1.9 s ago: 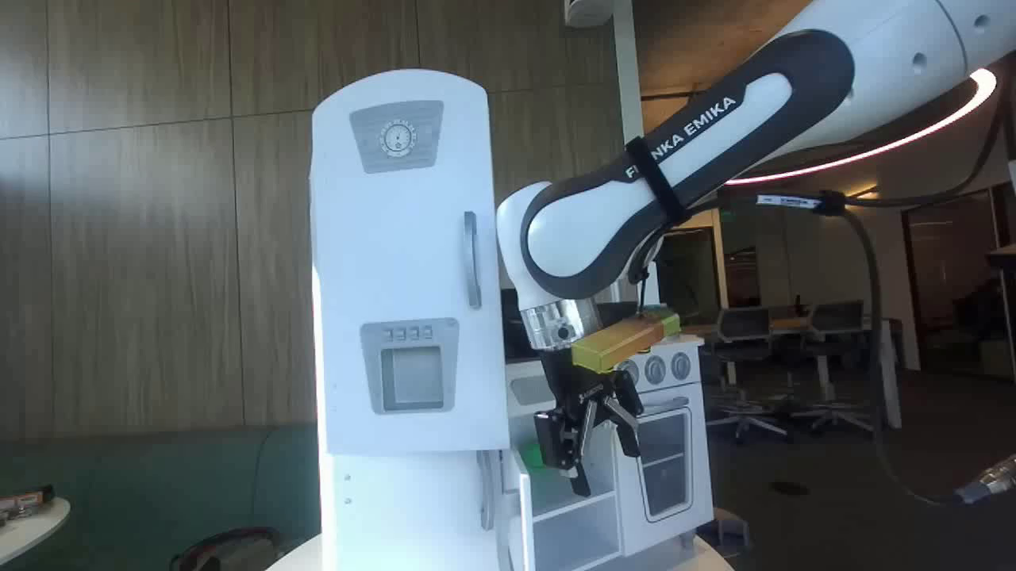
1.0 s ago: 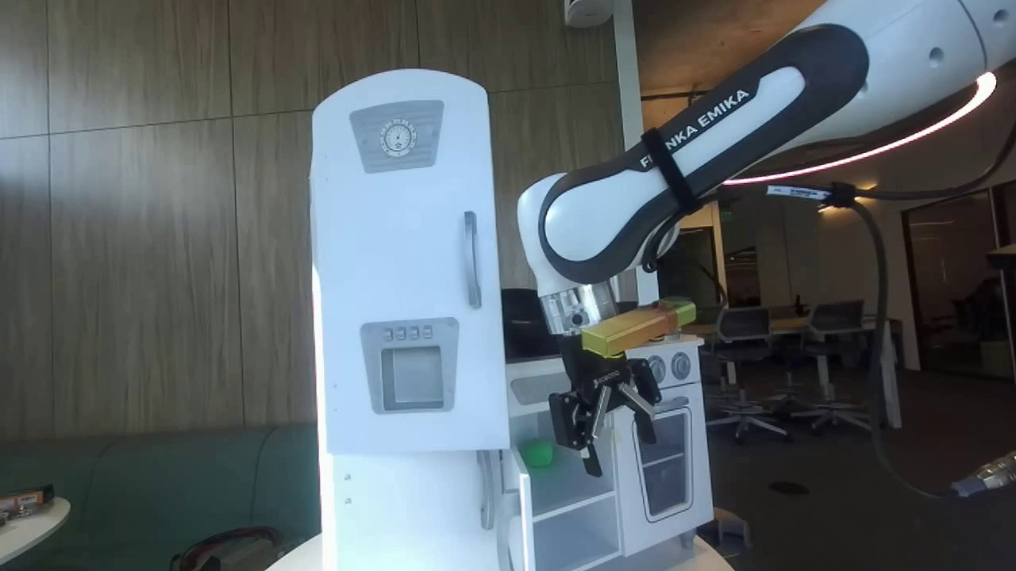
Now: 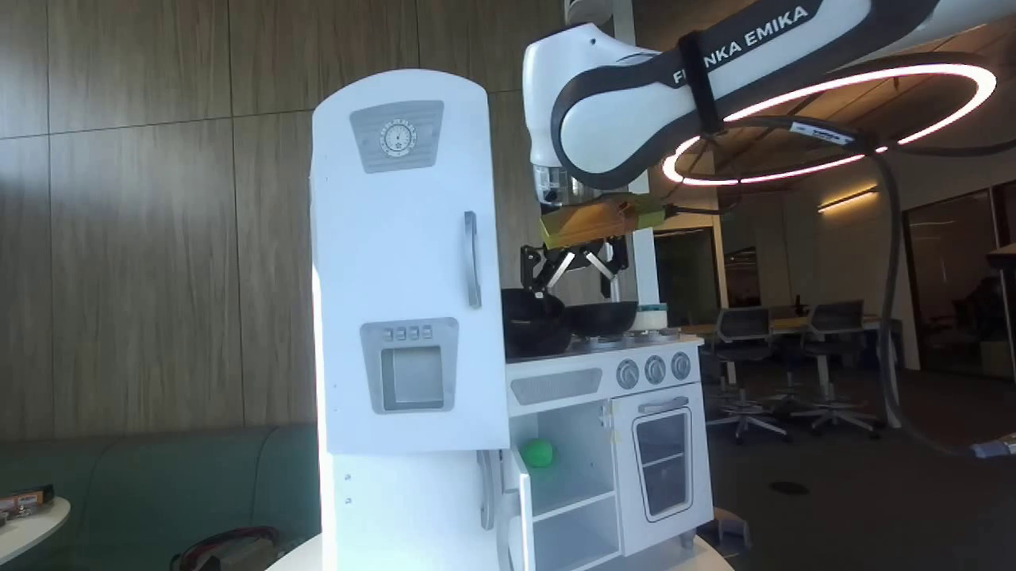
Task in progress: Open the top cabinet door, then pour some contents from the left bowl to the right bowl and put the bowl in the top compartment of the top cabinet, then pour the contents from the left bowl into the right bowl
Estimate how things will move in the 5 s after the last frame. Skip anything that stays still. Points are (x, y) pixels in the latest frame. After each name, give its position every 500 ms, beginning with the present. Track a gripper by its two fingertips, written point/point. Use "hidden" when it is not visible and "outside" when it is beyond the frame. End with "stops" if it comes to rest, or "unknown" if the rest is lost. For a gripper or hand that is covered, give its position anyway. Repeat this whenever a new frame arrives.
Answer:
white arched cabinet door: (408, 265) (404, 264) (371, 262) (316, 261) (263, 264) (243, 266) (242, 266) (245, 265) stops
gripper: (604, 295)/(550, 308) (565, 267)/(512, 276) (523, 287)/(459, 297) (476, 304)/(401, 325) (493, 276)/(435, 293) (540, 256)/(486, 268) (570, 260)/(517, 273) (577, 269)/(523, 283) (603, 263)/(554, 278) (590, 274)/(546, 287) (586, 278)/(547, 289)

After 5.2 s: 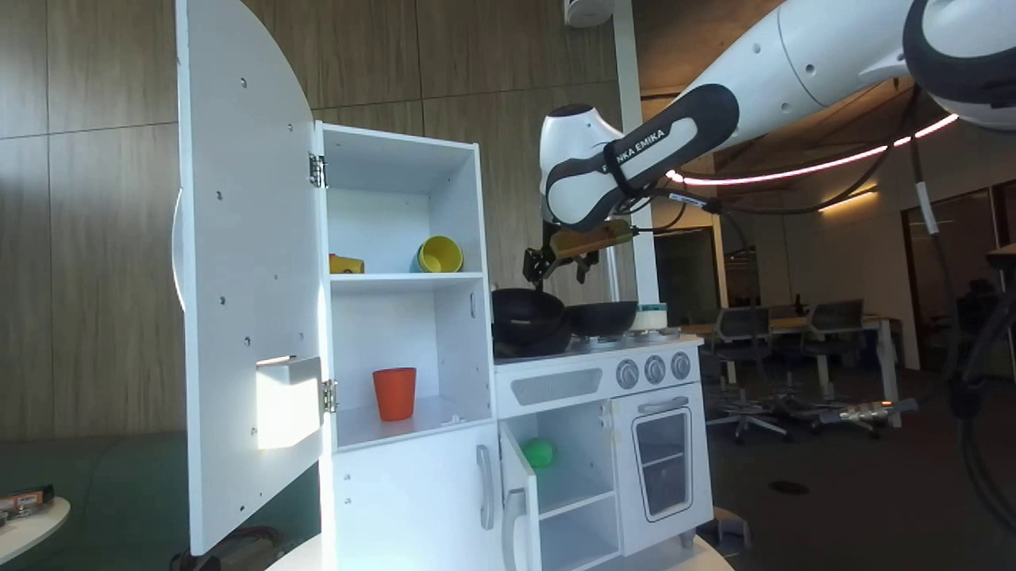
black bowl: (525, 312) (525, 312) (522, 315) (519, 317) (515, 314) (523, 300) (542, 285) (567, 280) (599, 259) (621, 250) (619, 249)
gripper: (580, 281)/(542, 292) (558, 290)/(525, 303) (548, 299)/(527, 307) (542, 304)/(539, 305) (543, 301)/(541, 301) (550, 282)/(547, 283) (580, 265)/(578, 266) (608, 265)/(606, 266) (632, 236)/(630, 237) (664, 222)/(661, 223) (646, 223)/(644, 224)

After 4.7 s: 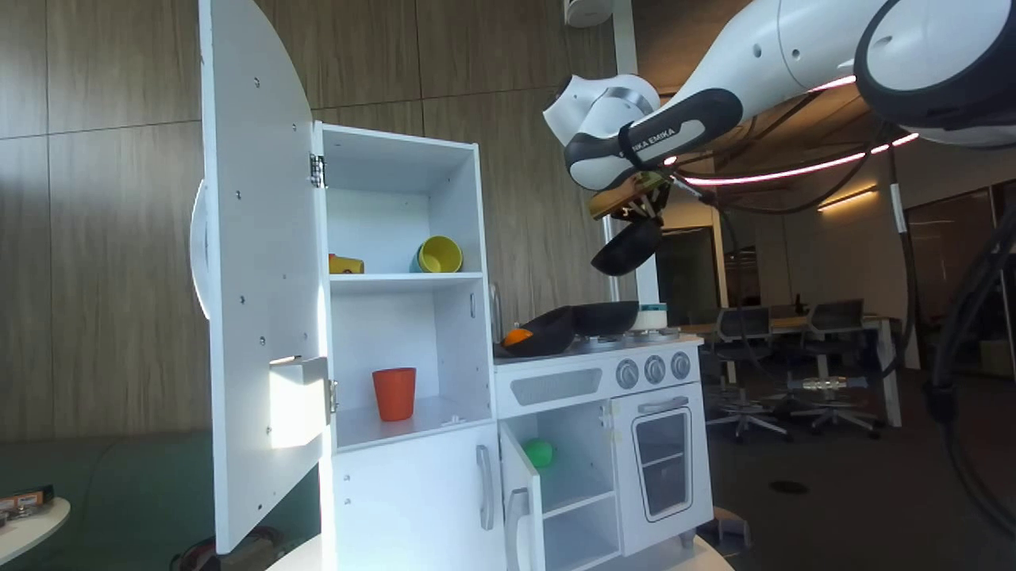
white arched cabinet door: (264, 265) (266, 264) (268, 263) (271, 263) (273, 263) (276, 263) (281, 263) (287, 263) (293, 263) (300, 262) (309, 262)
black bowl: (627, 249) (615, 249) (609, 250) (604, 256) (595, 272) (599, 277) hidden hidden hidden (603, 176) (573, 186)
gripper: (662, 222)/(659, 223) (642, 222)/(640, 223) (638, 220)/(637, 221) (631, 221)/(629, 223) (617, 231)/(615, 232) (610, 238)/(608, 240) (648, 217)/(647, 218) (655, 210)/(653, 211) (660, 194)/(658, 196) (659, 151)/(657, 152) (621, 161)/(618, 162)

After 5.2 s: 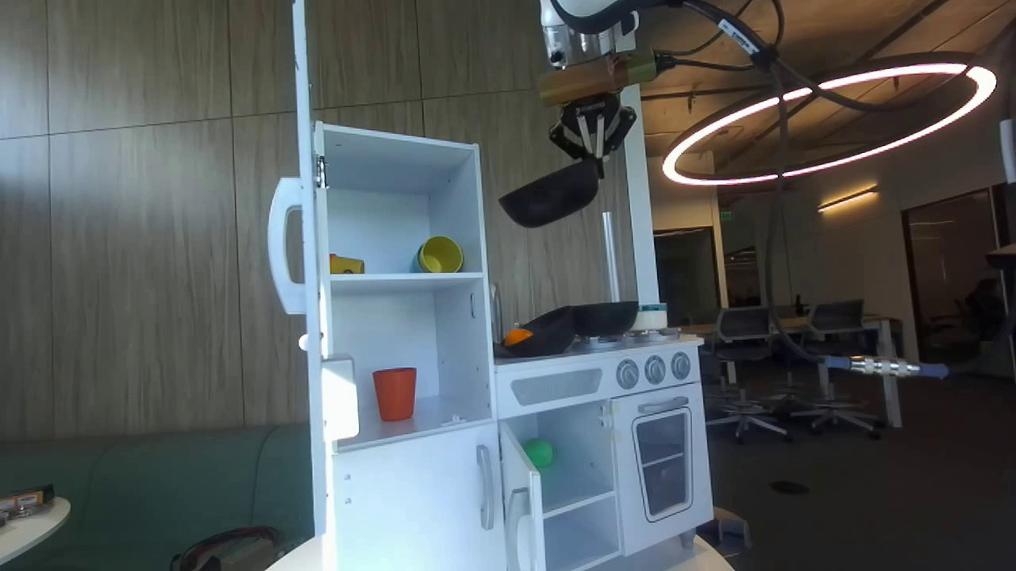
white arched cabinet door: (313, 262) (323, 260) (336, 260) (350, 260) (362, 260) (373, 260) (366, 260) (365, 260) (369, 260) (374, 260) (381, 260)
black bowl: (551, 194) (497, 204) (435, 208) (414, 223) (397, 231) (394, 243) (392, 245) (394, 252) (394, 252) (394, 252) hidden
gripper: (602, 174)/(599, 175) (555, 199)/(551, 199) (499, 213)/(496, 213) (468, 220)/(465, 220) (449, 231)/(446, 232) (445, 242)/(443, 242) (448, 234)/(430, 235) (468, 209)/(419, 210) (522, 199)/(465, 204) (576, 123)/(516, 127) (533, 49)/(470, 43)

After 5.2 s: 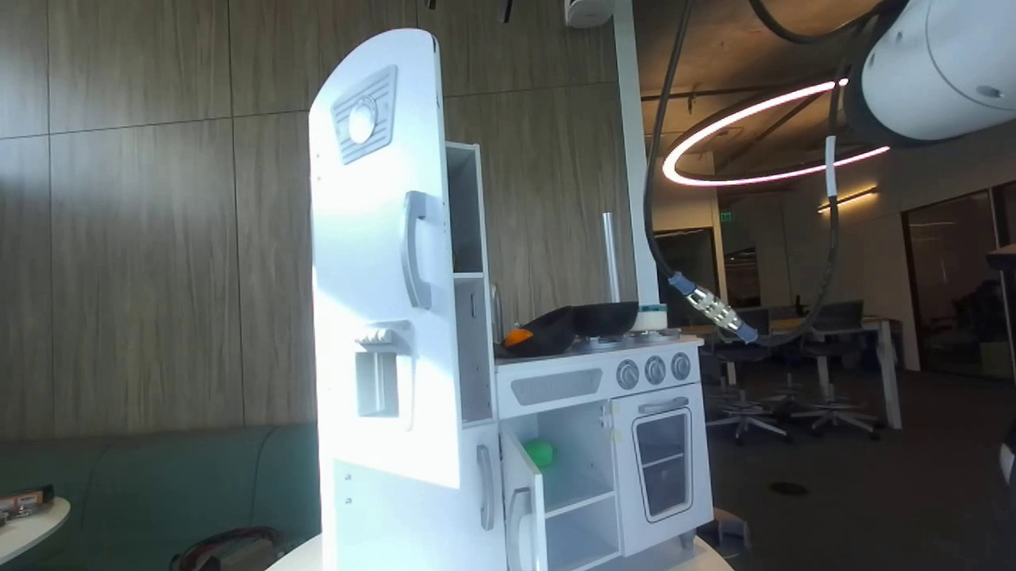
white arched cabinet door: (384, 260) (393, 262) (403, 263) (409, 267) stops
gripper: (500, 20)/(433, 8) outside (371, 109)/(303, 105) (450, 129)/(392, 139) (499, 170)/(448, 184) (515, 197)/(465, 211) (562, 164)/(508, 176) (624, 196)/(570, 210) (626, 258)/(575, 270) (599, 295)/(553, 303) (596, 309)/(553, 314)

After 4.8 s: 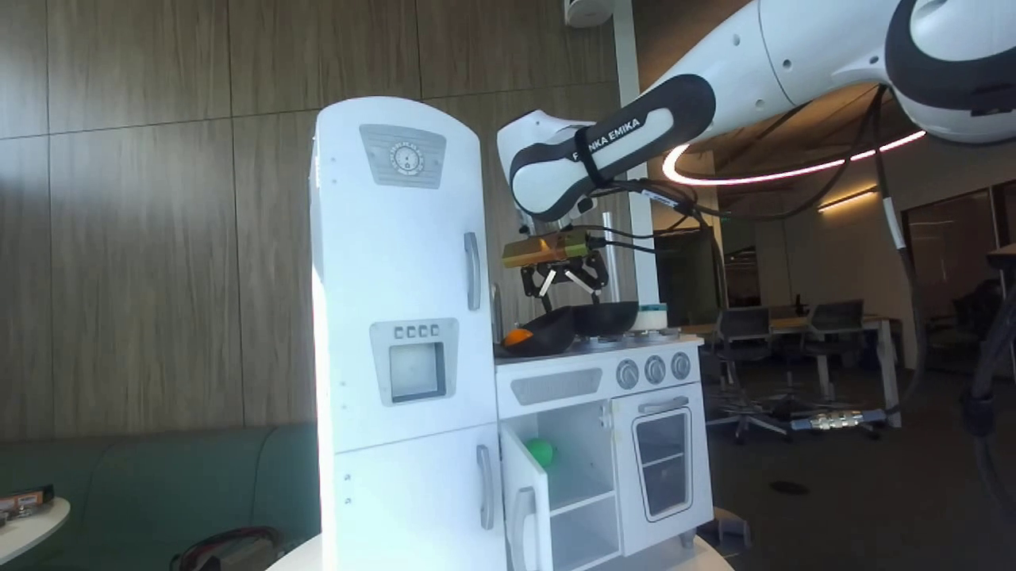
black bowl: (538, 333) (538, 333) (540, 335) (538, 327) (537, 319) (539, 317) (546, 316) (556, 328) (561, 328) (591, 271) (601, 226)
orange toy fruit: (519, 339) (519, 339) (519, 339) (517, 330) (514, 320) (515, 320) (523, 319) (537, 330) (541, 329) (566, 274) (575, 232)
gripper: (597, 305)/(553, 311) (592, 313)/(554, 316) (582, 322)/(568, 322) (570, 322)/(568, 322) (578, 307)/(576, 307) (581, 301)/(579, 301) (590, 299)/(588, 299) (599, 317)/(597, 317) (601, 322)/(599, 322) (631, 254)/(629, 254) (649, 196)/(647, 197)

